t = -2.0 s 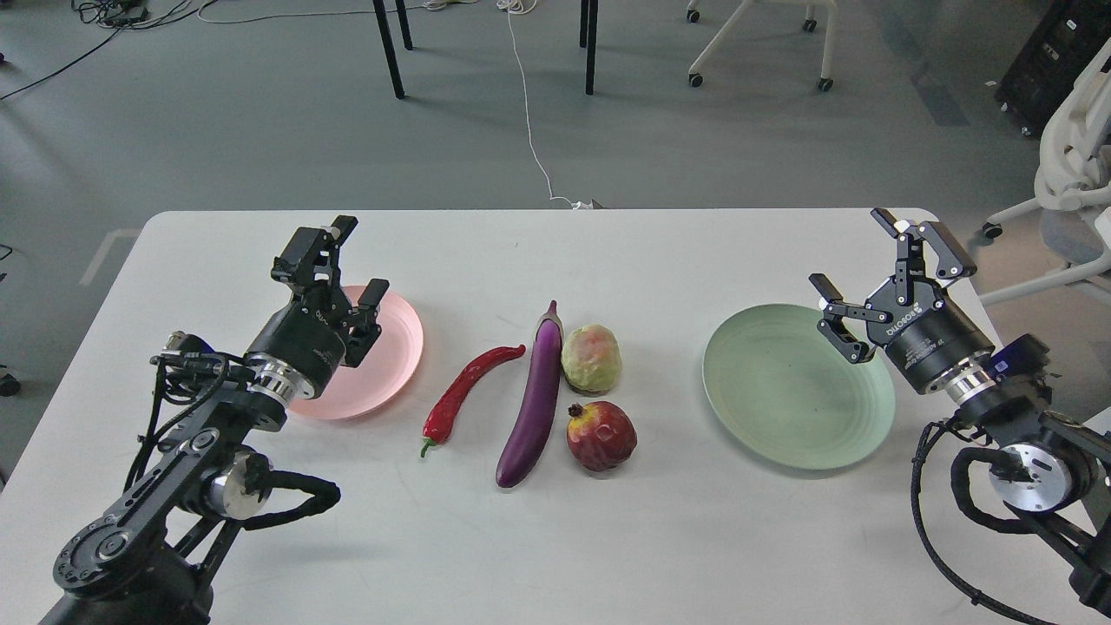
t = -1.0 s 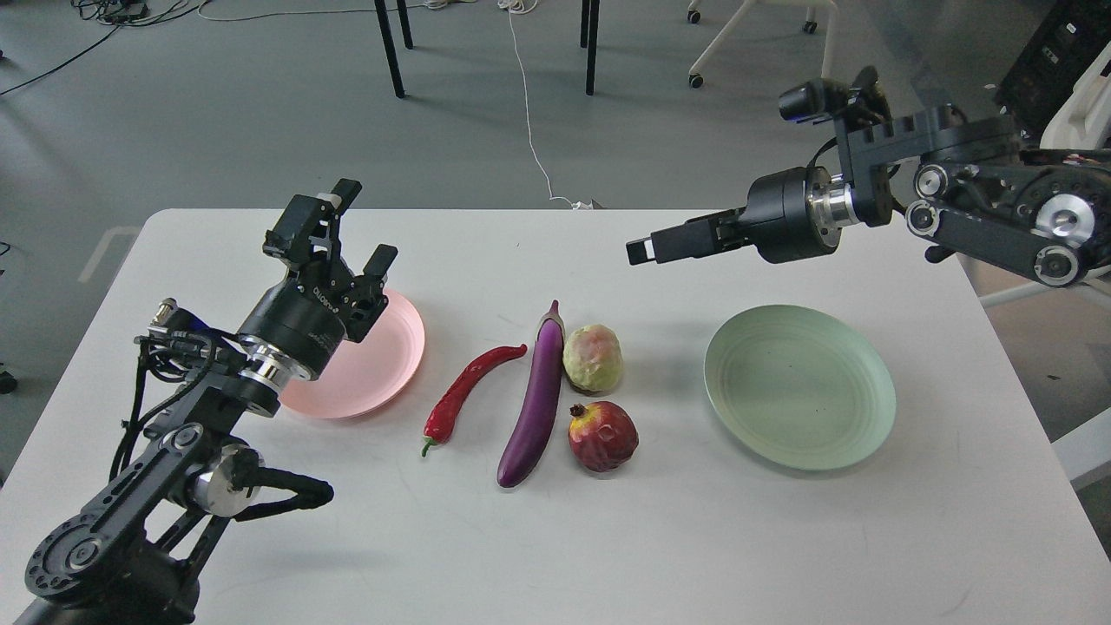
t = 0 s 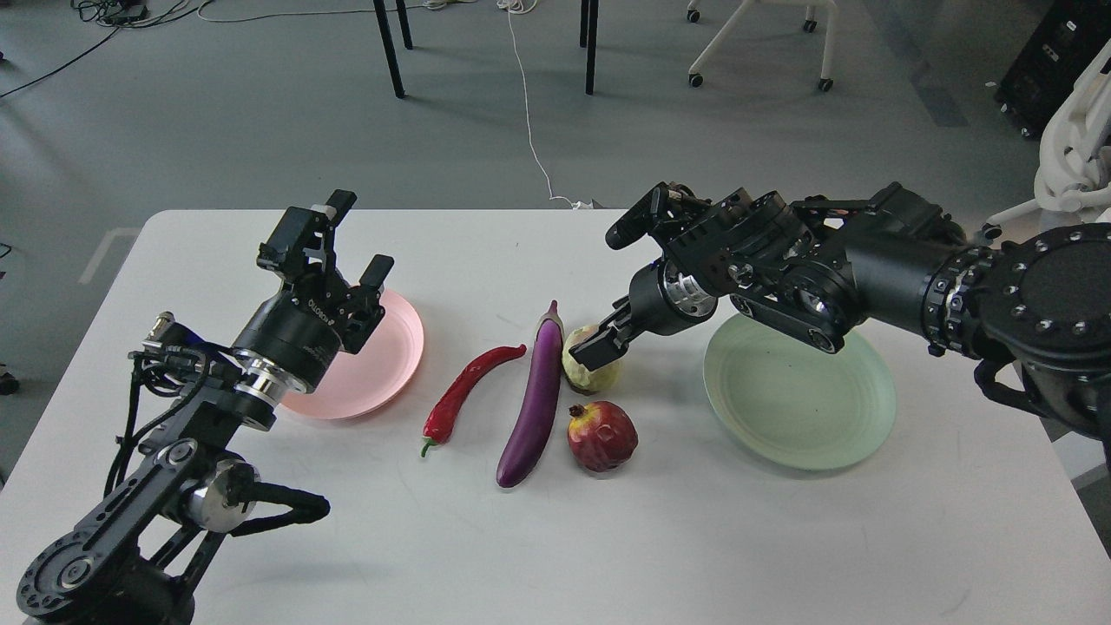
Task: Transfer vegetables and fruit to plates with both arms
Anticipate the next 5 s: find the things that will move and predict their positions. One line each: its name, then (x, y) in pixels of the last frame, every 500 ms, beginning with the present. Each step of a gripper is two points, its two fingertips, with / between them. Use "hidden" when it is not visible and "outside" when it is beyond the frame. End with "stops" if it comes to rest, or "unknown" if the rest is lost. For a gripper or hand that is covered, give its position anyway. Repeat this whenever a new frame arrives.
pale green and pink fruit: (592, 359) (590, 358) (587, 359) (709, 287) (778, 307) (801, 336) (809, 345) stops
red pomegranate: (601, 436) (601, 436) (601, 436) (601, 436) (601, 436) (601, 436) (601, 436) (607, 423) (626, 400) (813, 379) (828, 394)
robot's left gripper: (355, 198)/(394, 258) (356, 205)/(395, 264) (356, 203)/(395, 263) (362, 203)/(402, 263) (369, 203)/(409, 263) (366, 204)/(406, 264) (369, 214)/(408, 274) stops
robot's right gripper: (577, 358)/(618, 316) (575, 374)/(615, 334) (577, 366)/(598, 345) (700, 295)/(722, 273) (802, 346)/(839, 313) (756, 332)/(798, 293) (629, 404)/(661, 356) (571, 465)/(597, 415) (604, 410)/(619, 383) (804, 406)/(824, 371) (787, 394)/(823, 346)

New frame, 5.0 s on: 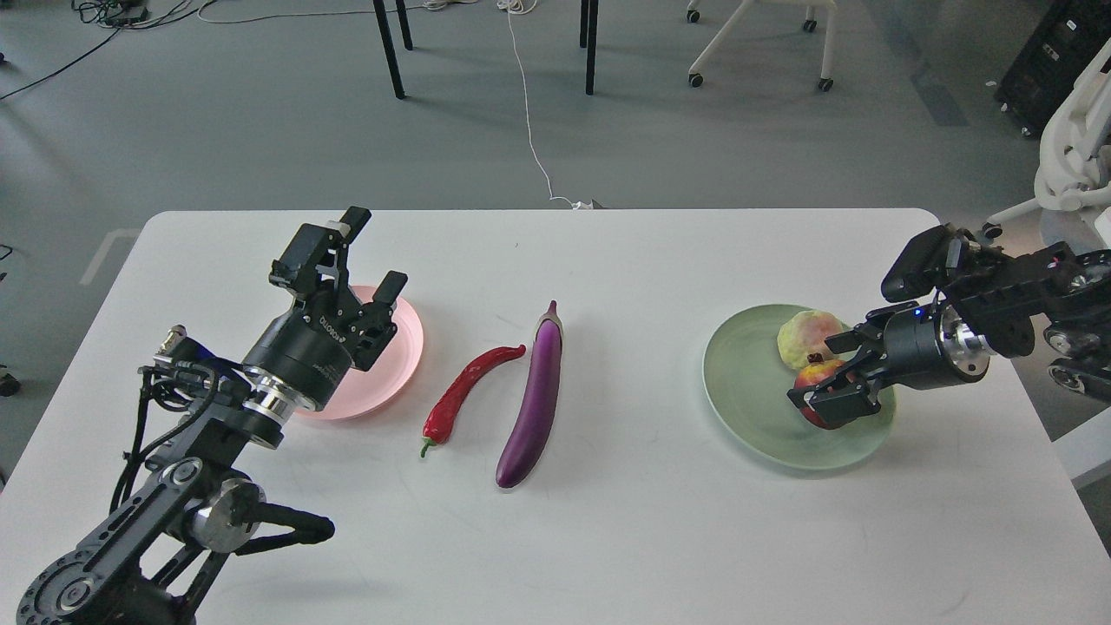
red pomegranate: (828, 392) (824, 426) (835, 424) stops
purple eggplant: (535, 398) (535, 398) (535, 398) (535, 398) (535, 396) (525, 380) (431, 322) (329, 344) (344, 354) (333, 353) (332, 352)
robot's left gripper: (370, 214)/(408, 274) (445, 261)/(439, 305) (540, 376)/(492, 339) (554, 418)/(509, 377) (554, 417)/(514, 386) (546, 408)/(536, 402) (440, 335)/(427, 331) (341, 356)/(283, 346) (380, 316)/(323, 299) (486, 395)/(440, 357) (491, 409)/(458, 380)
robot's right gripper: (790, 396)/(825, 348) (755, 192)/(766, 242) (941, 171)/(878, 231) (946, 180)/(883, 239) (947, 183)/(884, 242) (947, 187)/(884, 245) (943, 188)/(881, 247) (935, 189)/(873, 248) (935, 188)/(873, 247) (936, 198)/(875, 256) (941, 195)/(879, 253)

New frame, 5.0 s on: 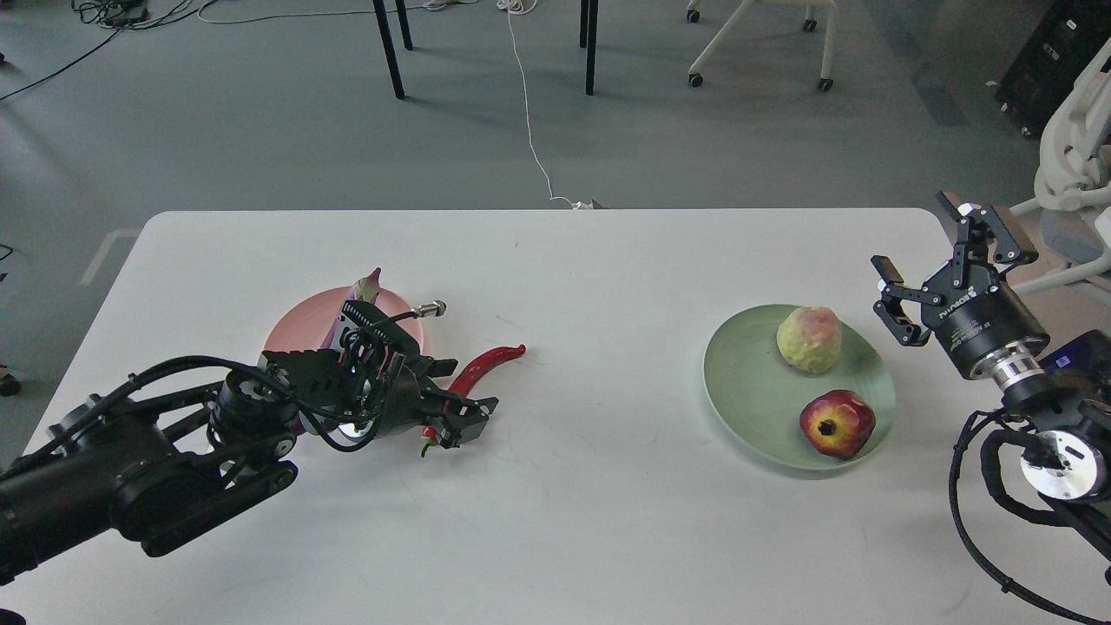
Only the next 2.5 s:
red chili pepper: (464, 391) (469, 391) (388, 371) (307, 351) (280, 344) (280, 344)
robot's left gripper: (490, 409)/(458, 381) (473, 395)/(467, 390) (389, 327)/(381, 325) (294, 322)/(262, 318) (319, 261)/(261, 267) (372, 125)/(397, 193)
robot's right gripper: (941, 195)/(879, 253) (941, 196)/(879, 254) (941, 196)/(879, 254) (936, 199)/(875, 257) (945, 184)/(881, 243) (898, 141)/(839, 204)

